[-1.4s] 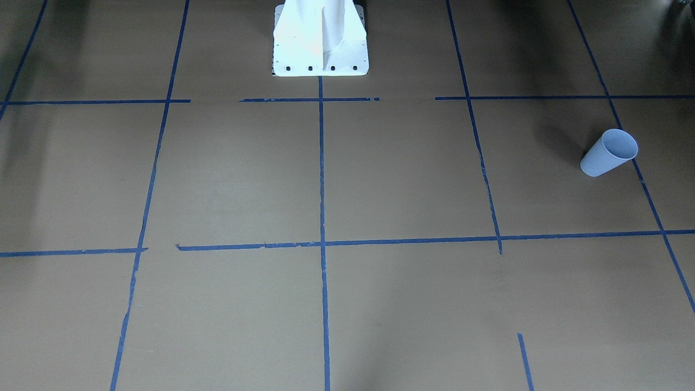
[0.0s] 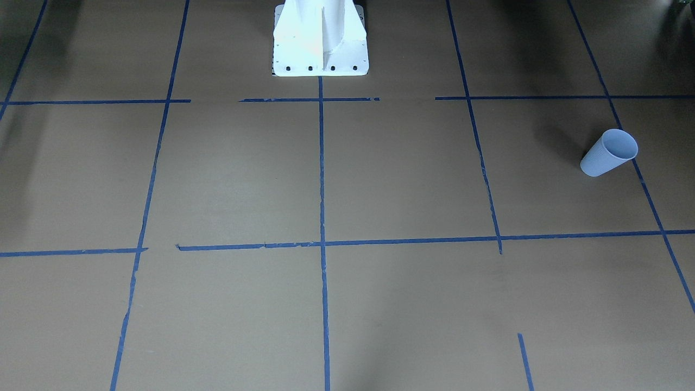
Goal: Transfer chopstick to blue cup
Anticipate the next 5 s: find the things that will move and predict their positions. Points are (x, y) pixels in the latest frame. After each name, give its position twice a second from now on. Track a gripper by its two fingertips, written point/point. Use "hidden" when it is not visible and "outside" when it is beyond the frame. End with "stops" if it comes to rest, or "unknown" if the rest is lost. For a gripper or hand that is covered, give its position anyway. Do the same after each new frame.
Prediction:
blue cup: (608, 153) (608, 153) (608, 153) (608, 153) (578, 156) (546, 159) (372, 150) (342, 152) (329, 156) (317, 160) (316, 160)
robot's left gripper: outside outside/(669, 119) (669, 140)/(634, 137) (639, 152)/(608, 149) (621, 158)/(611, 156) (557, 161)/(555, 161) (385, 149)/(384, 149) (333, 148)/(331, 149) (327, 157)/(326, 157) (332, 159)/(330, 159) (342, 157)/(325, 159)

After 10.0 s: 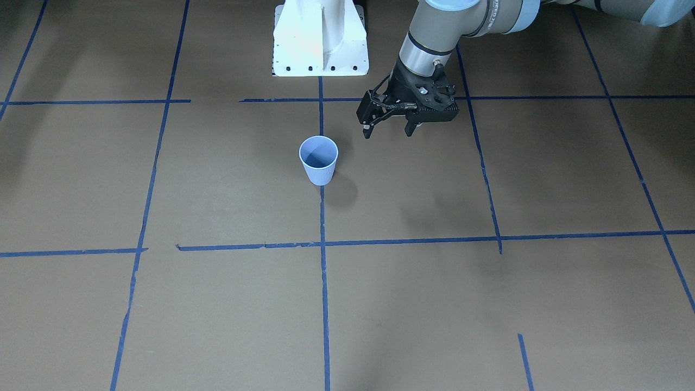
pink chopstick: hidden hidden (136, 119) (168, 116) (234, 108) (271, 115) (287, 134) (298, 147) stops
robot's left gripper: (405, 134)/(366, 135) (406, 134)/(369, 136) (408, 135)/(371, 137) (409, 135)/(371, 137) (408, 135)/(371, 137) (408, 135)/(370, 137) (409, 136)/(371, 138) (409, 136)/(372, 138) (436, 140)/(399, 142) (513, 141)/(474, 140) (601, 141)/(559, 135)
robot's right gripper: outside outside (22, 78)/(21, 78) (173, 69)/(171, 68) (249, 73)/(246, 72) (274, 85)/(271, 84) (290, 97)/(286, 96) (298, 107)/(282, 102) (233, 113)/(203, 99) (102, 140)/(74, 130) outside

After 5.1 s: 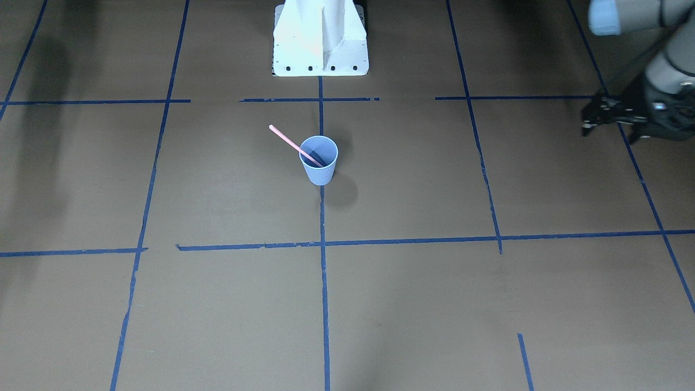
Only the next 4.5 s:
robot's left gripper: (626, 141)/(584, 134) outside/(675, 132) outside outside outside stops

